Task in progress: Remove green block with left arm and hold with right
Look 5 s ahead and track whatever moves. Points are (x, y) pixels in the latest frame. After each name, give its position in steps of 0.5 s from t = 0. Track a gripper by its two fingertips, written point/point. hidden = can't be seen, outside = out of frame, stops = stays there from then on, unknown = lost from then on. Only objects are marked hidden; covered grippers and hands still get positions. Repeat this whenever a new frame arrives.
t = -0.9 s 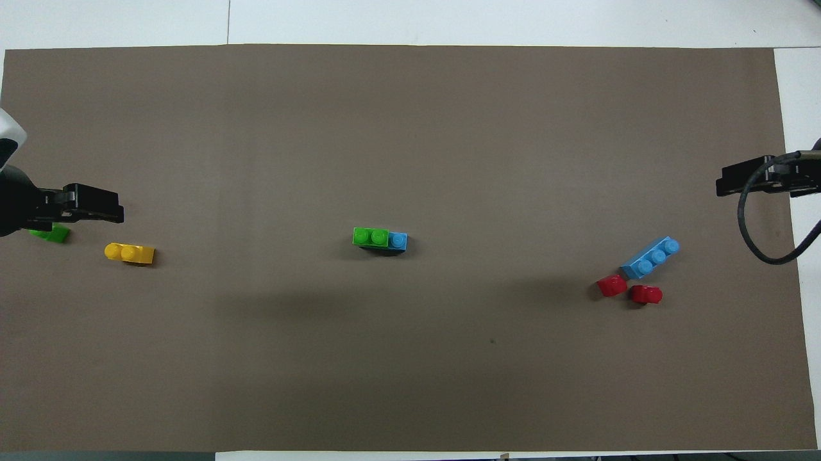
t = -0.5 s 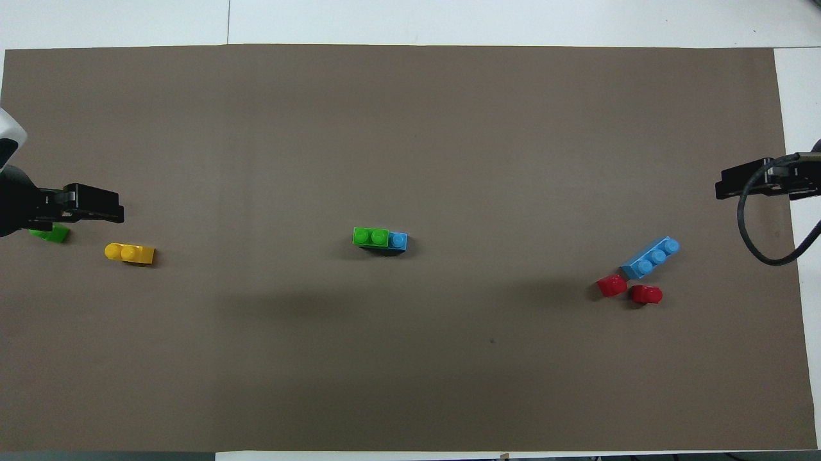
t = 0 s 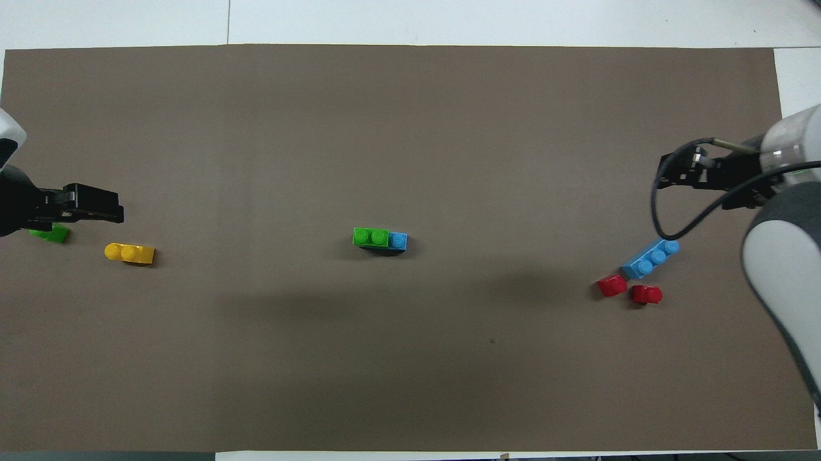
green block: (371, 237) (371, 237) (371, 237) (371, 237) (367, 236) (365, 235) (364, 231) (365, 228) (367, 227) (329, 219) (261, 205)
long blue block: (382, 241) (382, 241) (382, 241) (382, 241) (377, 240) (375, 237) (374, 234) (374, 231) (375, 229) (400, 215) (463, 191)
robot's left gripper: (114, 213)/(46, 222) (156, 218)/(93, 242) (273, 233)/(235, 281) (338, 232)/(332, 286) (341, 206)/(348, 257) (344, 203)/(352, 252) (350, 208)/(356, 255) (352, 213)/(355, 245) (356, 217)/(358, 234) (315, 204)/(317, 223) (230, 187)/(226, 207)
robot's right gripper: (704, 204)/(644, 181) (540, 222)/(510, 176) (461, 230)/(452, 184) (422, 242)/(418, 199) (398, 247)/(396, 206) (396, 241)/(395, 213) (395, 235)/(394, 219) (395, 235)/(394, 219) (397, 233)/(396, 216) (406, 225)/(406, 208) (512, 188)/(510, 172)

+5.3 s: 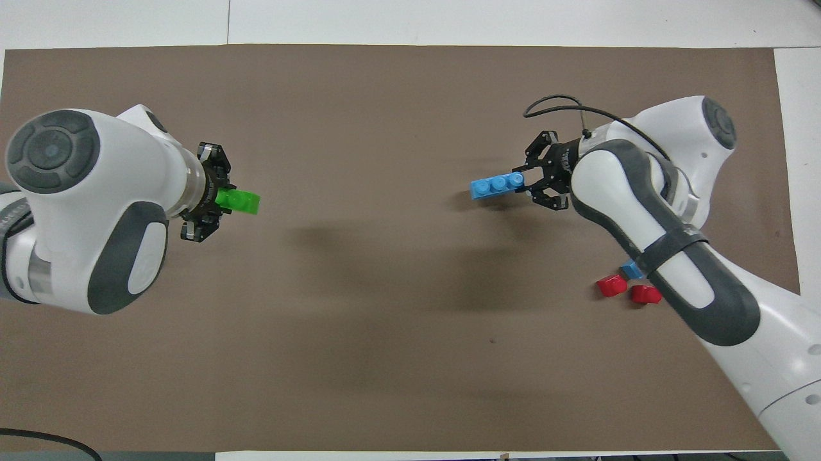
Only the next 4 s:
green block: (237, 201) (133, 181) (149, 176) (166, 170) stops
long blue block: (498, 186) (614, 210) stops
robot's left gripper: (174, 178)/(168, 197) (130, 164)/(123, 181) (156, 160)/(149, 175) (164, 151)/(150, 180) (138, 116)/(116, 159) (100, 136)/(46, 165) (77, 187)/(6, 198) (97, 209)/(28, 215) (100, 213)/(31, 219)
robot's right gripper: (573, 192)/(569, 175) (637, 212)/(634, 196) (631, 216)/(625, 193) (659, 201)/(626, 159) (758, 191)/(695, 174) (768, 191)/(702, 181) (780, 192)/(711, 183) (780, 196)/(712, 187) (783, 197)/(714, 191)

